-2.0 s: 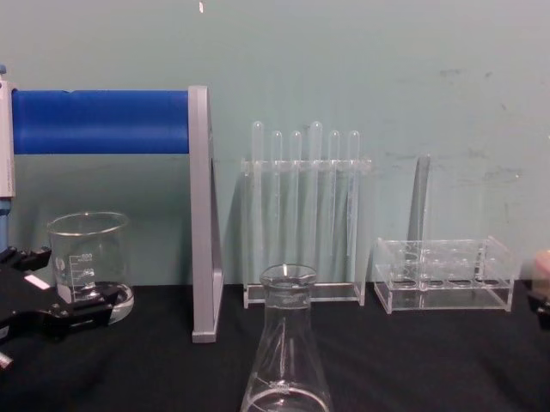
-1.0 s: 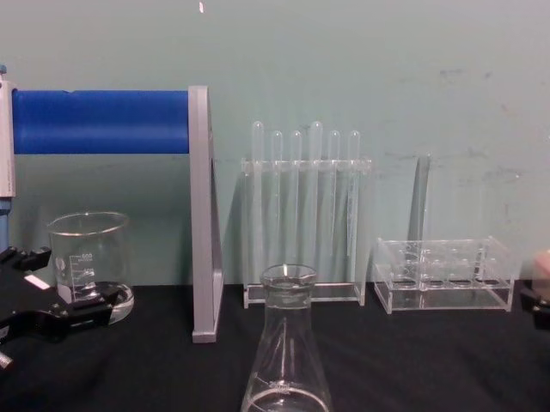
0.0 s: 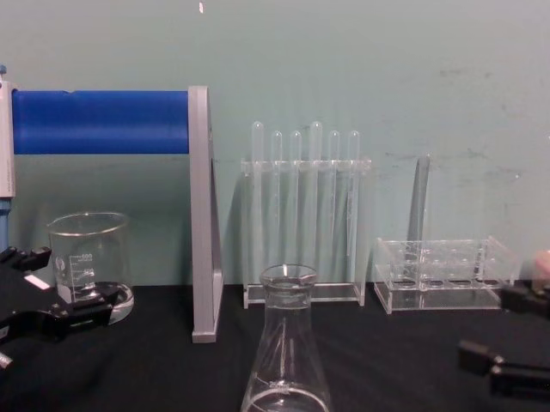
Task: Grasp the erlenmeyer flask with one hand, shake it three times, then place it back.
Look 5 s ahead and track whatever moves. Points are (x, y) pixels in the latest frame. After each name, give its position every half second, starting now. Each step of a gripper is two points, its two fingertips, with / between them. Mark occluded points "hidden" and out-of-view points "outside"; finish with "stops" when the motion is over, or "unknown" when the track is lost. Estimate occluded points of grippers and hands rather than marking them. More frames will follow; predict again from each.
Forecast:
robot's right gripper: (465, 348)/(507, 293) (391, 362)/(426, 303) (325, 350)/(362, 297) (284, 343)/(321, 294) (265, 335)/(301, 287) (252, 332)/(290, 285) (251, 331)/(289, 283) (252, 331)/(290, 284) (257, 321)/(282, 291) (262, 316)/(279, 295) (266, 314)/(284, 294)

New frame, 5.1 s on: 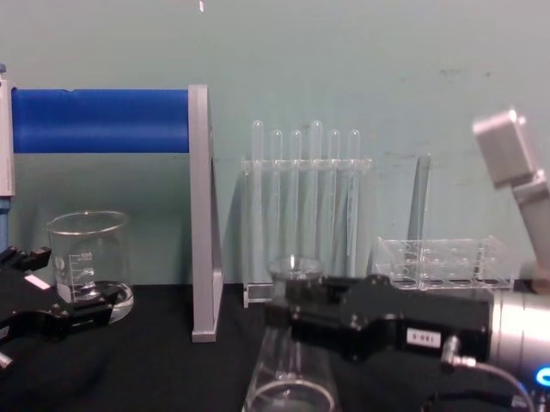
glass erlenmeyer flask: (292, 352) (319, 270) (378, 220) (392, 216) (327, 236) (231, 274) (264, 256) (403, 225) (460, 222) (379, 235) (275, 250)
robot's right gripper: (269, 303)/(286, 285) (305, 195)/(328, 185) (369, 142)/(397, 135) (380, 149)/(409, 142) (319, 163)/(346, 153) (192, 200)/(220, 183) (230, 184)/(259, 171) (406, 156)/(435, 149) (476, 156)/(507, 149) (352, 170)/(380, 161) (237, 181)/(267, 169)

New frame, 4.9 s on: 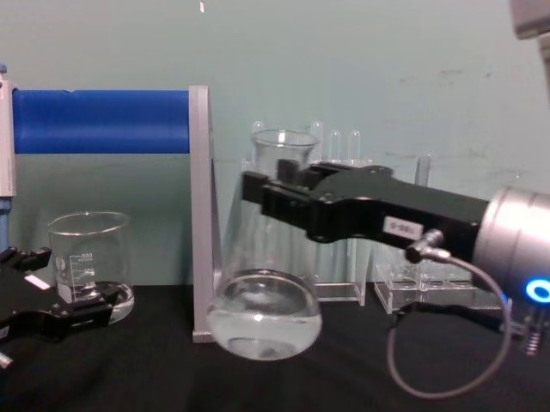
glass erlenmeyer flask: (271, 252) (291, 240) (421, 219) (486, 222) (385, 237) (302, 252) (339, 240) (431, 222) (455, 228) (379, 243) (319, 254)
robot's right gripper: (250, 180)/(279, 168) (273, 171)/(302, 161) (415, 152)/(445, 146) (498, 154)/(531, 148) (378, 167)/(408, 159) (260, 182)/(290, 171) (319, 164)/(348, 155) (464, 155)/(494, 149) (494, 161)/(525, 154) (369, 175)/(396, 167) (298, 185)/(324, 175)

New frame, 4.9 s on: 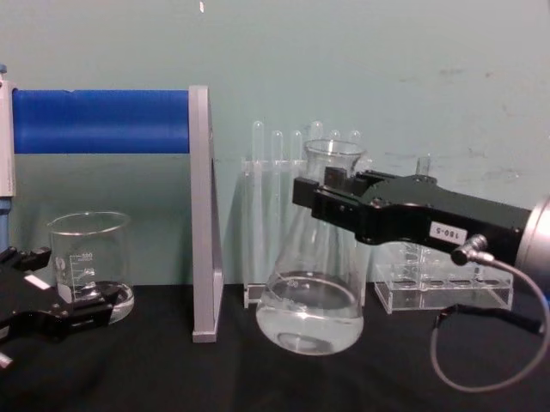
glass erlenmeyer flask: (318, 254) (322, 255) (321, 254) (320, 266) (321, 293) (321, 323) (316, 344) (315, 355) (316, 359) stops
robot's right gripper: (300, 185)/(326, 175) (303, 187)/(329, 177) (303, 186)/(328, 175) (302, 196)/(326, 184) (300, 223)/(322, 209) (297, 262)/(317, 244) (289, 292)/(308, 272) (288, 309)/(307, 289) (290, 316)/(308, 296) (288, 320)/(306, 300) (290, 321)/(308, 302)

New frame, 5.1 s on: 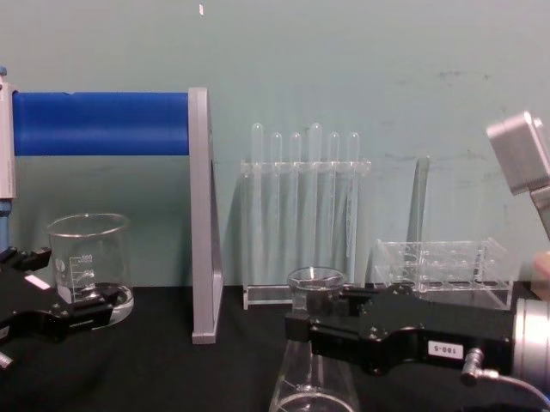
robot's right gripper: (290, 322)/(308, 302) (286, 331)/(309, 306) (279, 339)/(318, 295) (279, 337)/(319, 293) (284, 344)/(323, 299) (329, 355)/(365, 306) (391, 319)/(436, 285) (394, 226)/(453, 209) (409, 218)/(475, 207) (419, 276)/(483, 265) (420, 296)/(483, 284)

